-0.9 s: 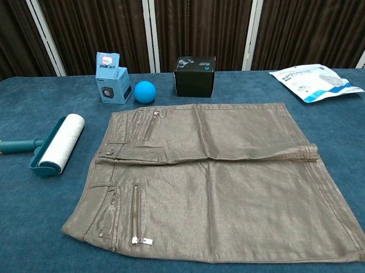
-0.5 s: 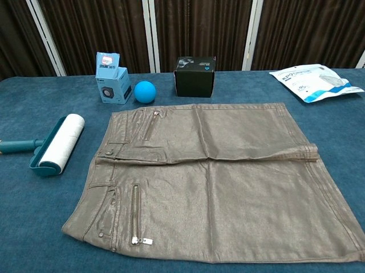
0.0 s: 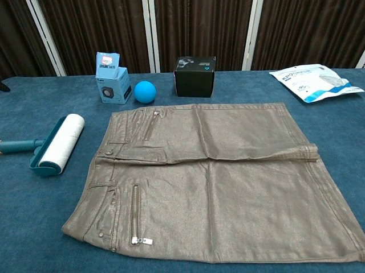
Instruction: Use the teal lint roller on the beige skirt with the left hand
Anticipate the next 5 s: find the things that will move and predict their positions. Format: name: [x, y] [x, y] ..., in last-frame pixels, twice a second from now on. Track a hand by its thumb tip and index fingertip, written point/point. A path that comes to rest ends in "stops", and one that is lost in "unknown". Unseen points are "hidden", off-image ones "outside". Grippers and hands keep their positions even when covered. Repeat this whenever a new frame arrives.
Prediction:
teal lint roller: [50, 145] [50, 145] [50, 145] [50, 145] [50, 140] [63, 125] [102, 117] [131, 131] [168, 140] [203, 152] [211, 157]
left robot hand: [0, 128]/[10, 90] [17, 155]/[34, 127] [25, 153]/[38, 134] [30, 151]/[40, 139] [30, 145]/[40, 134] [41, 127]/[52, 116] [81, 113]/[92, 105] [111, 122]/[123, 115] [148, 128]/[160, 121] [183, 136]/[196, 129] [190, 140]/[205, 134]

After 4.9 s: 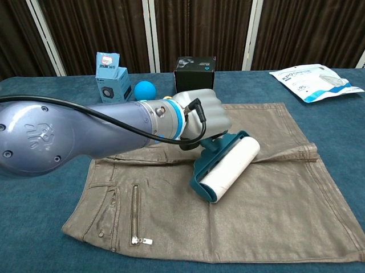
teal lint roller: [220, 161] [172, 141] [132, 130] [156, 140] [197, 160] [205, 162] [155, 141] [111, 131] [85, 133] [68, 138] [59, 142]
left robot hand: [200, 144]/[214, 138] [151, 126]/[166, 120] [111, 116]/[126, 110] [136, 125]/[151, 119] [176, 144]/[192, 138] [183, 147]/[200, 140] [134, 127]/[149, 121] [91, 119]/[105, 113] [63, 126]/[77, 117] [35, 133]/[53, 103] [12, 134]/[36, 78]

